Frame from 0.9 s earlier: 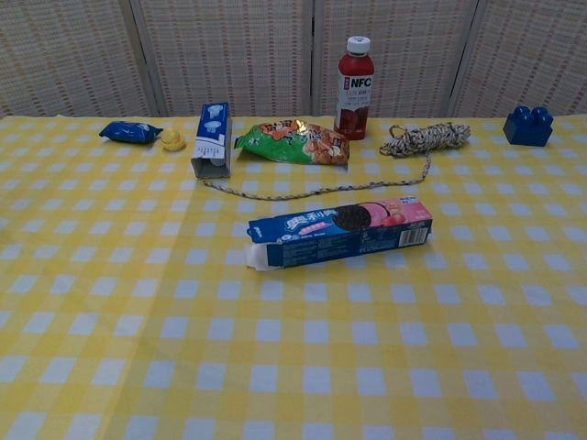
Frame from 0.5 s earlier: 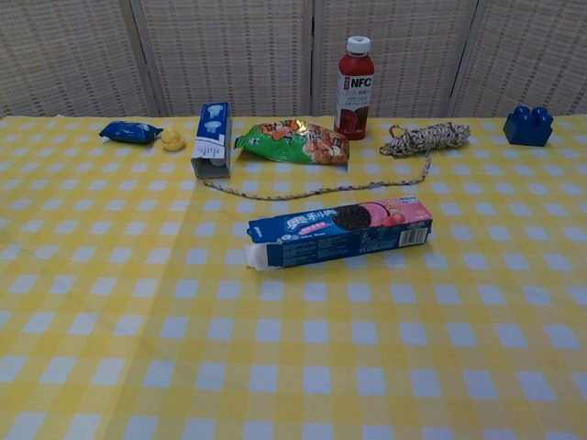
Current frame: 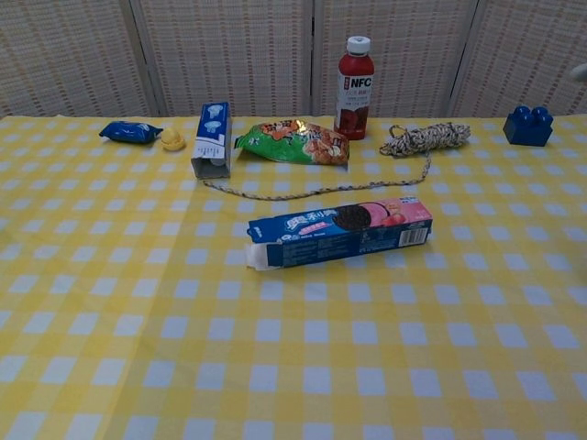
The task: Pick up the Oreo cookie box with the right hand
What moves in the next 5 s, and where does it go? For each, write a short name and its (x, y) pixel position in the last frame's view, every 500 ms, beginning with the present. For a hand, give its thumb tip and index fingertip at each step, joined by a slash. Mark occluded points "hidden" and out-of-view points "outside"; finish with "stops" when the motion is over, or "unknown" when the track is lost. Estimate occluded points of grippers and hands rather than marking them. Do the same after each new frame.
blue and pink Oreo box: (339, 233) (339, 233) (339, 233) (339, 230) (337, 218) (358, 171) (398, 155) (412, 154) (410, 116) (411, 71) (385, 173)
small blue cookie packet: hidden hidden hidden hidden hidden hidden hidden hidden (354, 212) (349, 194) (350, 194)
right robot hand: (585, 158)/(571, 74) (488, 202)/(422, 129) (427, 223)/(365, 164) (409, 234)/(355, 185) (411, 214)/(371, 173) (438, 156)/(398, 117) (469, 118)/(419, 84) (468, 103)/(413, 77) (468, 63)/(415, 39) (480, 30)/(435, 4) (462, 136)/(410, 83)

